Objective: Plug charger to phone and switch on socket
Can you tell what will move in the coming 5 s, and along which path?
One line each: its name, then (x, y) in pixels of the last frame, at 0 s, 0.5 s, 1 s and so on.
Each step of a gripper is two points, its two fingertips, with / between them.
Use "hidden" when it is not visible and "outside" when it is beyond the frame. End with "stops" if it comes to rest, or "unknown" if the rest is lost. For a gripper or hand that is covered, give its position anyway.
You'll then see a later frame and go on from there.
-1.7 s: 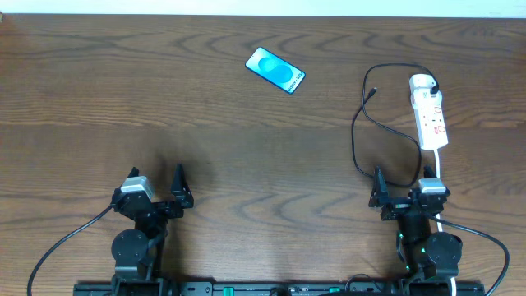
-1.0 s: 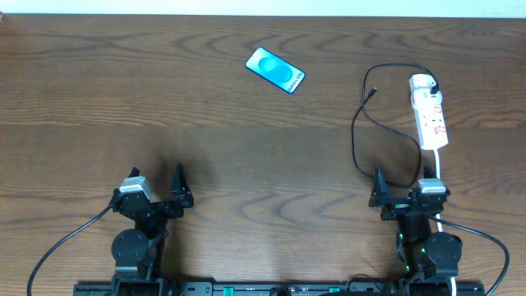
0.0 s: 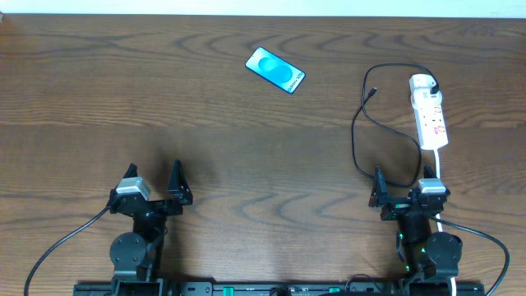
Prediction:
robot's left gripper: (135, 167)/(176, 162) (135, 166)/(177, 161) (130, 161)/(173, 158) (127, 143)/(172, 137) (148, 104)/(195, 103) (166, 67)/(219, 68) (182, 10)/(240, 14) outside outside (257, 5)/(301, 11) (247, 6)/(292, 2)

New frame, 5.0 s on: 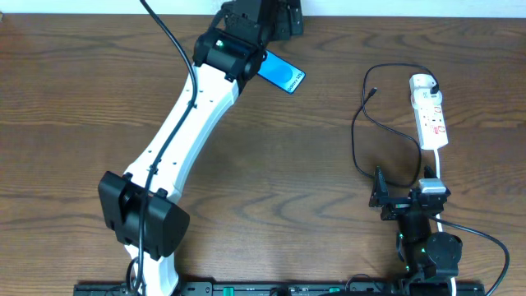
robot's left gripper: (247, 6)/(292, 2) outside (253, 30)/(287, 12) (256, 57)/(283, 35) (256, 70)/(282, 47) (257, 74)/(283, 53) (262, 75)/(288, 55) (262, 75)/(290, 57) (262, 75)/(290, 60) stops

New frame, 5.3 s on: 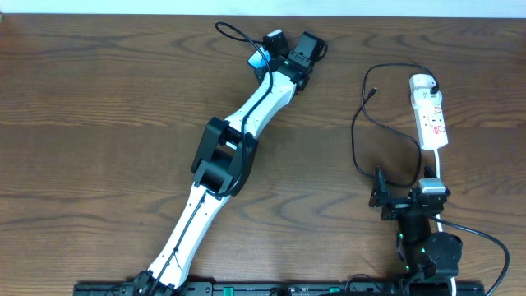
blue-screen smartphone: (277, 69) (277, 69) (276, 67) (276, 67) (276, 67) (276, 67) (276, 67) (276, 67) (272, 70) (268, 72) (263, 73)
robot's left gripper: (261, 77)/(291, 64) (260, 77)/(290, 65) (255, 88)/(283, 73) (250, 94)/(279, 80) (243, 68)/(273, 49) (267, 40)/(302, 28) (285, 48)/(308, 46) (289, 48)/(308, 49) (286, 56)/(304, 58) (278, 60)/(296, 63) (270, 48)/(304, 52)

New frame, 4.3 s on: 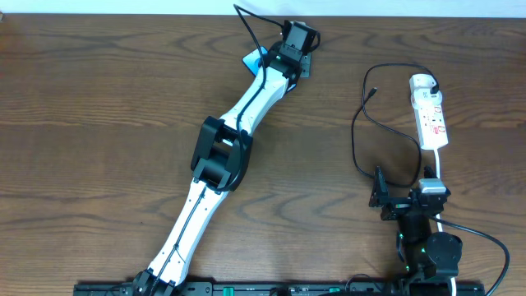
blue-screen smartphone: (270, 72) (265, 72) (261, 73) stops
robot's left gripper: (281, 58)/(299, 60) (271, 60)/(302, 64) (249, 41)/(285, 39) (224, 58)/(257, 47) (234, 70)/(267, 61) (234, 75)/(266, 68) (236, 75)/(268, 69) (236, 74)/(268, 68) (235, 75)/(268, 69) (235, 72)/(267, 63) (238, 69)/(270, 58)

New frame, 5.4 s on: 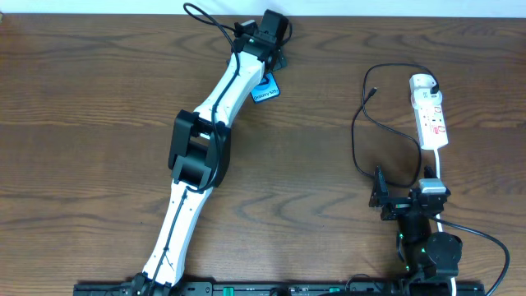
blue-screen smartphone: (257, 74) (257, 74) (257, 74) (257, 74) (256, 75) (255, 83) (255, 95) (258, 106) (260, 118) (268, 124) (278, 129)
robot's left gripper: (238, 70)/(269, 58) (238, 68)/(270, 57) (238, 74)/(269, 64) (239, 76)/(270, 66) (241, 78)/(267, 71) (242, 81)/(266, 74) (239, 95)/(264, 89) (244, 106)/(270, 102) (244, 117)/(270, 113) (255, 124)/(282, 119) (266, 134)/(292, 127)

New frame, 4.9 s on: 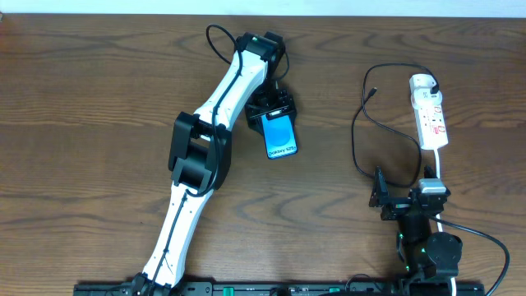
blue-screen smartphone: (277, 129) (283, 131) (290, 132) (294, 133) stops
robot's left gripper: (265, 132)/(291, 125) (274, 137)/(300, 128) (281, 139)/(306, 128) (283, 140)/(308, 128) (285, 139)/(310, 127) stops
robot's right gripper: (379, 169)/(423, 167) (379, 169)/(423, 167) (392, 166)/(437, 170) (369, 170)/(395, 171) (373, 167)/(390, 170) (363, 159)/(376, 173) (322, 156)/(342, 175) (311, 151)/(333, 173) (298, 144)/(313, 155) (304, 144)/(314, 153) (302, 142)/(305, 145)

